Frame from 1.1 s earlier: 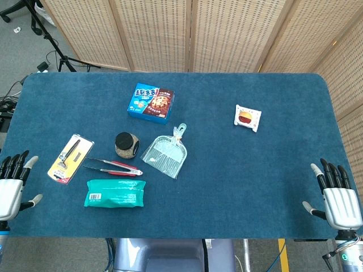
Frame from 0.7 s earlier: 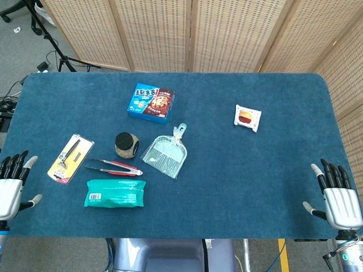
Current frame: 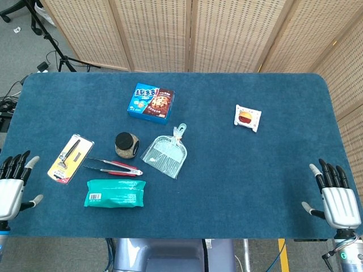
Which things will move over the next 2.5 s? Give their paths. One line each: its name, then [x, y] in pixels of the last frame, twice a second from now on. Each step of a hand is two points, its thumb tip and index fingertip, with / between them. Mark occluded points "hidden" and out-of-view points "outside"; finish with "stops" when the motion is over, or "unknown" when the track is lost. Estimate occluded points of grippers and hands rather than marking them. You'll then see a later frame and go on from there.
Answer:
left hand: [43, 196]/[39, 157] [56, 186]/[56, 151] [85, 180]/[99, 158] [93, 188]/[110, 168] [88, 180]/[103, 163] [95, 183]/[109, 167]
right hand: [302, 203]/[310, 164] [300, 202]/[308, 164] [297, 203]/[303, 165] stops

